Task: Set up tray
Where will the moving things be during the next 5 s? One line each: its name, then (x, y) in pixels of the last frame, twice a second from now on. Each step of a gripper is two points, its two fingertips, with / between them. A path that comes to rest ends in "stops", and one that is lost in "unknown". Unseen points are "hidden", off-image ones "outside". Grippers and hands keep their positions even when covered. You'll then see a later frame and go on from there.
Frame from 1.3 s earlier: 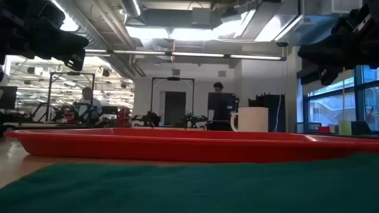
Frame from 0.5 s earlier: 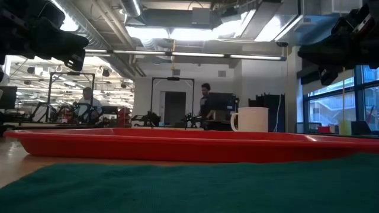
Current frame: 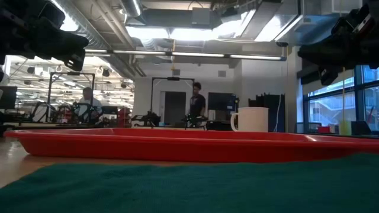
white mug: (251, 124) (251, 124) (251, 124) (251, 124) (251, 124) (251, 124) (251, 124) (251, 124) (251, 124) (251, 124) (245, 89)
robot's left gripper: (87, 42)/(86, 41) (87, 42)/(87, 41) (87, 42)/(87, 41) (88, 43)/(87, 42) (94, 47)/(94, 46) (95, 31)/(95, 31) (102, 24)/(102, 23) (104, 27)/(104, 27) (102, 23)/(102, 22) stops
robot's right gripper: (299, 53)/(298, 55) (299, 53)/(298, 55) (299, 48)/(298, 51) (296, 39)/(295, 42) (297, 34)/(295, 43) (301, 20)/(298, 39) (283, 12)/(290, 24) (263, 70)/(274, 74) (255, 105)/(266, 106) (258, 118)/(263, 118) (251, 104)/(251, 104)

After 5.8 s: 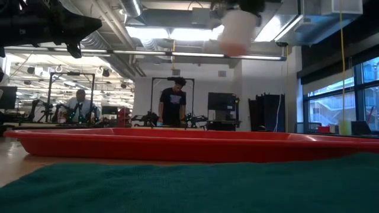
white mug: (236, 33) (254, 79) (264, 114) (267, 122) stops
robot's left gripper: (102, 24)/(102, 23) (104, 32)/(103, 32) (104, 32)/(103, 32) (104, 32)/(103, 32) (104, 32)/(103, 32) (104, 32)/(103, 32) (104, 32)/(103, 31) (104, 33)/(100, 25) (105, 36)/(100, 23) (105, 40)/(100, 27) (106, 43)/(102, 30)
robot's right gripper: (242, 37)/(243, 37) (263, 81)/(263, 81) (271, 111)/(271, 111) (271, 116)/(272, 116) (267, 112)/(268, 112) (262, 91)/(266, 92) (224, 29)/(229, 39) (241, 3)/(250, 20) outside outside outside

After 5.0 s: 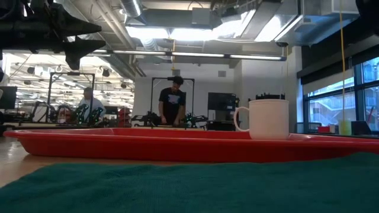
black plate: hidden hidden hidden hidden hidden (268, 9) (210, 21) (220, 55) (230, 89) (240, 122) (251, 127)
robot's left gripper: (106, 43)/(102, 30) (106, 45)/(103, 33) (106, 48)/(105, 36) (106, 49)/(105, 37) (106, 49)/(105, 37) (106, 48)/(105, 37) (106, 48)/(105, 37) (106, 56)/(105, 45) stops
robot's right gripper: outside outside outside outside outside (269, 34)/(269, 34) (227, 46)/(227, 46) (223, 88)/(223, 88) (221, 108)/(221, 108) (219, 114)/(219, 114) (226, 122)/(225, 122)

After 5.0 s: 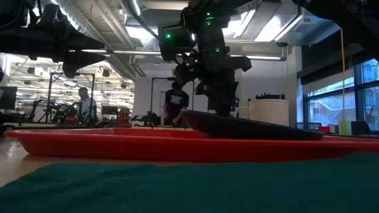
white ribbed bowl: hidden hidden hidden hidden hidden hidden hidden hidden hidden (208, 37) (230, 75)
robot's left gripper: (106, 58)/(105, 47) (106, 58)/(105, 47) (106, 40)/(102, 27) (101, 22)/(91, 8) (34, 58)/(14, 44) (12, 88)/outside (6, 108)/outside outside (136, 21)/(136, 21) (203, 67)/(203, 66) (215, 97)/(215, 97)
robot's right gripper: (226, 122)/(225, 122) (226, 122)/(224, 122) (189, 73)/(190, 74) outside/(204, 6) outside outside outside outside outside outside outside

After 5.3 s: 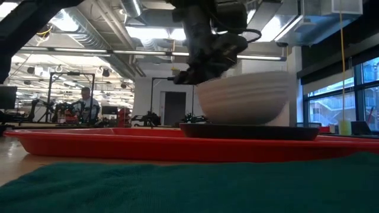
white ribbed bowl: (243, 98) (245, 102) (246, 106) (248, 109) stops
robot's left gripper: (214, 104)/(214, 104) (215, 111)/(215, 111) (214, 111)/(215, 111) (213, 112)/(216, 111) (208, 108)/(214, 104) (205, 92)/(213, 86) (181, 7)/outside outside outside outside (106, 73)/(99, 73)

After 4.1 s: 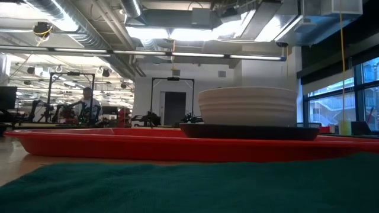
green cloth: (204, 188) (204, 188) (204, 188) (199, 188) (185, 187) (182, 186) stops
robot's left gripper: outside outside (89, 98)/(87, 98) (78, 170)/(78, 170) outside outside outside outside outside outside outside
robot's right gripper: outside outside outside outside outside (359, 110)/outside (348, 108)/outside (348, 128)/outside (340, 161)/outside (334, 169)/outside (316, 174)/outside

